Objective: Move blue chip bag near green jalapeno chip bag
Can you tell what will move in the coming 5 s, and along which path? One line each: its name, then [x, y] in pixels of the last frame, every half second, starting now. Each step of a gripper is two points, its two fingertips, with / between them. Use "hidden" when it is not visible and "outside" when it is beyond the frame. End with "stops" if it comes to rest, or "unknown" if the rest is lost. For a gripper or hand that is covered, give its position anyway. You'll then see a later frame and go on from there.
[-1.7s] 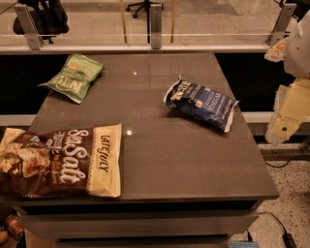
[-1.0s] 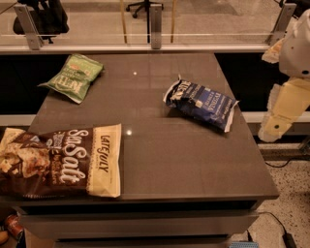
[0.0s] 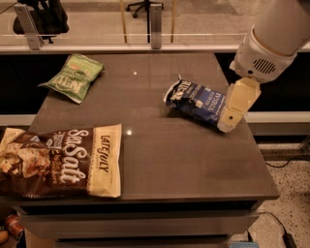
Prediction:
blue chip bag: [201, 104] [201, 104] [201, 104] [201, 104] [201, 103] [200, 103] [200, 102] [199, 98] [197, 90] [195, 81] [193, 72]
robot gripper: [224, 129]/[231, 67] [211, 124]/[221, 70] [201, 122]/[212, 75] [196, 120]/[207, 81] [195, 118]/[205, 87] [196, 114]/[203, 92] [197, 111]/[203, 95] [199, 104]/[203, 94] [199, 94]/[203, 84] [198, 84]/[201, 75] [197, 75]/[199, 66]

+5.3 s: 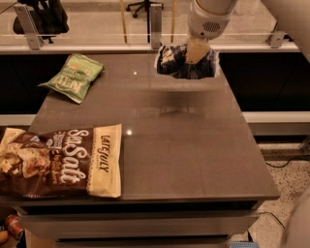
blue chip bag: [187, 62] [172, 49] [154, 41] [136, 42] [129, 44] [124, 47] [116, 52] [104, 57] [94, 60] [87, 64] [83, 67]
robot gripper: [191, 64]/[193, 56] [176, 52]/[177, 44] [158, 43]/[158, 35] [141, 44]/[141, 36] [134, 46]/[134, 39] [128, 49]/[128, 41] [121, 54]/[120, 46] [109, 58]/[108, 51] [100, 62]/[98, 54] [93, 65]/[91, 57] [90, 68]/[88, 60]

